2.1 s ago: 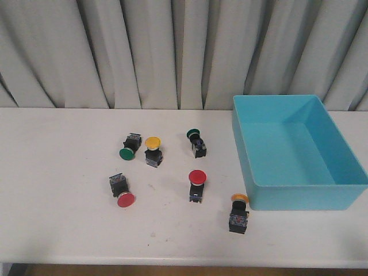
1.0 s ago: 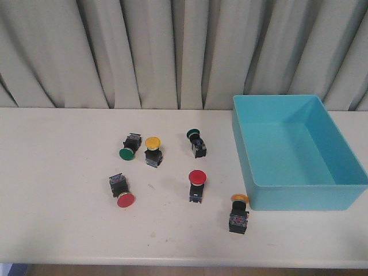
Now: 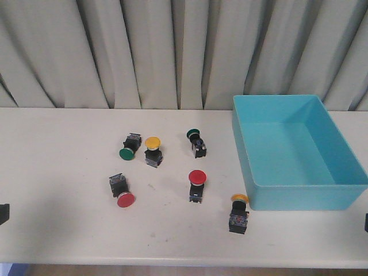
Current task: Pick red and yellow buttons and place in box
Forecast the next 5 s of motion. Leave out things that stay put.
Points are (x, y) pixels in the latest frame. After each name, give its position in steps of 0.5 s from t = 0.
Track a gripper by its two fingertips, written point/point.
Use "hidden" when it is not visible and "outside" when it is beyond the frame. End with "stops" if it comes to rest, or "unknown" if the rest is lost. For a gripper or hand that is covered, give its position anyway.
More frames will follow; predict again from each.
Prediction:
red push button: (197, 186) (197, 186) (197, 186) (197, 186) (197, 186) (197, 186) (197, 186) (197, 181) (197, 168) (197, 154) (189, 153)
robot's left gripper: outside outside (1, 178)/(35, 195) (107, 160)/(127, 185) (162, 152)/(169, 180) (196, 162)/(196, 187) (201, 173)/(200, 196) (200, 183)/(199, 203) (200, 186)/(199, 200) (198, 167)/(202, 181) (178, 119)/(189, 131)

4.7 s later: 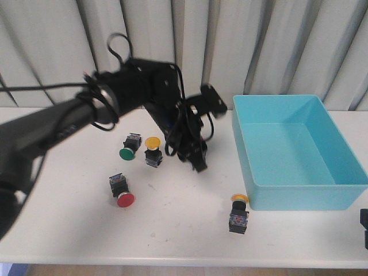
red push button: (197, 148) (185, 156) (173, 163) (162, 167) (171, 172) (177, 178) (177, 178) (178, 178) (179, 177) (182, 176) (186, 175)
robot's left gripper: (194, 147)/(201, 160) (163, 124)/(175, 137) (135, 161)/(146, 177) (164, 161)/(171, 180) (184, 174)/(185, 195) (184, 174)/(185, 196) (184, 174)/(185, 196) (185, 175)/(186, 197) (186, 173)/(187, 194) (186, 173)/(187, 195) (186, 168)/(188, 200)
robot's right gripper: outside outside outside (320, 229)/(347, 217) (279, 214)/(293, 191) (206, 214)/(209, 181) (187, 206)/(190, 173) (188, 203)/(190, 175) (189, 206)/(191, 178) (189, 203)/(191, 181) (189, 203)/(191, 181)

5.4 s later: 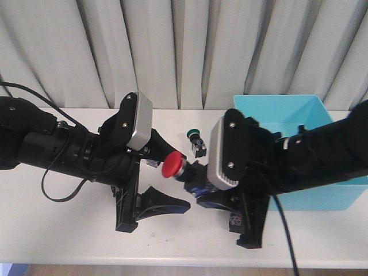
red push button: (190, 174) (320, 122) (311, 141) (302, 159) (296, 170) stops
robot's left gripper: (183, 168)/(185, 203) (183, 169)/(184, 202) (183, 169)/(184, 202) (183, 169)/(184, 202) (183, 169)/(184, 202) (183, 169)/(184, 202) (183, 169)/(184, 202) (176, 169)/(178, 202) (123, 141)/(143, 156) (134, 130)/(153, 141) (146, 142)/(163, 152)
robot's right gripper: (202, 199)/(205, 176) (316, 154)/(333, 147) (307, 161)/(322, 159) (292, 182)/(305, 181) (289, 183)/(307, 181) (292, 141)/(311, 140) (307, 164)/(330, 160) (335, 203)/(360, 197) stops

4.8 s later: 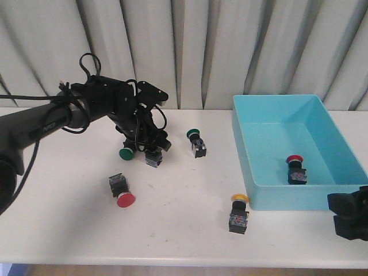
yellow push button: (154, 152) (154, 152) (152, 151) (148, 137) (127, 127) (111, 153) (128, 172) (165, 176) (195, 175) (198, 173) (199, 172)
robot's left gripper: (143, 137)/(160, 148) (147, 147)/(163, 156) (151, 146)/(161, 152) (146, 136)/(157, 142) (121, 110)/(135, 117) (89, 162)/(104, 171) (124, 162)/(139, 170) (161, 171)/(173, 178) (190, 170)/(199, 175) (192, 165)/(202, 170) (192, 165)/(202, 169)
robot's right gripper: (335, 203)/(360, 197) (335, 203)/(360, 197) (335, 203)/(360, 197) (335, 203)/(360, 197) (335, 203)/(360, 197) (335, 203)/(360, 197) (335, 203)/(360, 197) (335, 203)/(360, 197) (336, 213)/(361, 205) (297, 224)/(318, 200) (237, 200)/(249, 171)

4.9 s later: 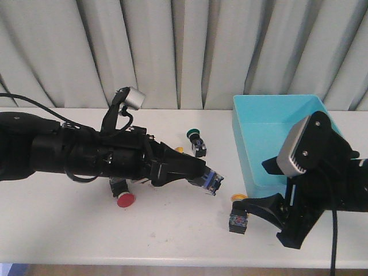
yellow push button: (199, 172) (199, 171) (199, 170) (199, 172) (218, 171) (246, 162) (276, 152) (284, 155) (277, 167) (275, 170) (275, 170)
robot's left gripper: (192, 165)/(202, 169) (193, 164)/(202, 169) (193, 164)/(202, 169) (191, 163)/(204, 169) (188, 162)/(205, 170) (160, 162)/(178, 178) (146, 153)/(163, 173) stops
robot's right gripper: (249, 202)/(263, 174) (196, 203)/(206, 172) (199, 194)/(205, 174) (199, 196)/(205, 178) (218, 193)/(223, 178) (294, 156)/(306, 149) (294, 162)/(306, 160) (276, 169)/(286, 167) (271, 178)/(284, 176) (280, 149)/(295, 148) (333, 155)/(356, 153)

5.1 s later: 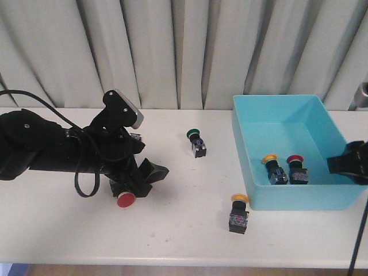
robot's left gripper: (146, 152)/(162, 172) (148, 154)/(159, 168) (153, 161)/(153, 161) (153, 161)/(153, 161) (129, 143)/(129, 143) (7, 152)/(7, 152) outside outside stops
robot's right gripper: (340, 169)/(364, 166) (353, 195)/outside (360, 198)/(360, 198) (360, 200)/(360, 200) (360, 200)/(360, 200) (360, 200)/(360, 200) (361, 201)/(361, 201) (361, 201)/(361, 201) (361, 201)/(361, 201) outside outside

